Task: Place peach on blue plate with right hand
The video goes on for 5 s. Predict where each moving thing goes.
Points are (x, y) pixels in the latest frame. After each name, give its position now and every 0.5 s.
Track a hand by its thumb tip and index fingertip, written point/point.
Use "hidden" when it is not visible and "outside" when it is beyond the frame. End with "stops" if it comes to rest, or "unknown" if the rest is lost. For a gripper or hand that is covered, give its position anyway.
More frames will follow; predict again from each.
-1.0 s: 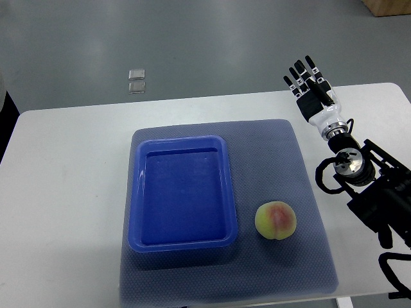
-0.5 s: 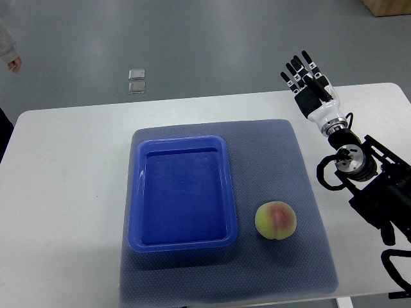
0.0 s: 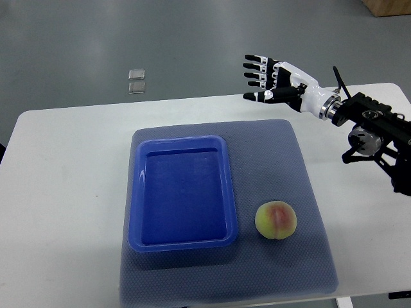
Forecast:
yellow-red peach: (275, 220) (275, 220) (275, 220) (275, 220) (275, 220) (275, 220) (275, 220) (275, 220) (276, 211) (295, 118) (253, 122)
right robot hand: (245, 96)/(246, 57) (309, 147)/(272, 124) (296, 169)/(252, 140) (297, 193)/(257, 158) (297, 209)/(261, 174) (296, 224)/(261, 188) (295, 239)/(261, 202) (286, 238)/(255, 203) (283, 227)/(257, 197) (303, 138)/(273, 105) (261, 140)/(233, 107)

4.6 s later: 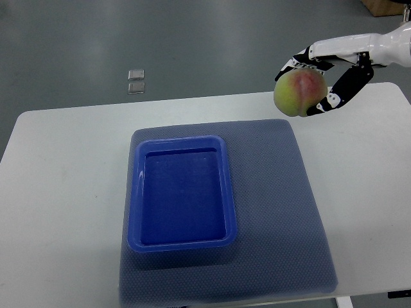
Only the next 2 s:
yellow-red peach: (301, 92) (240, 130) (179, 168) (171, 178) (176, 182)
right robot hand: (309, 113)/(277, 79) (247, 148)/(221, 115) (185, 183)/(165, 151) (174, 168)/(154, 132) (177, 141)/(154, 100)

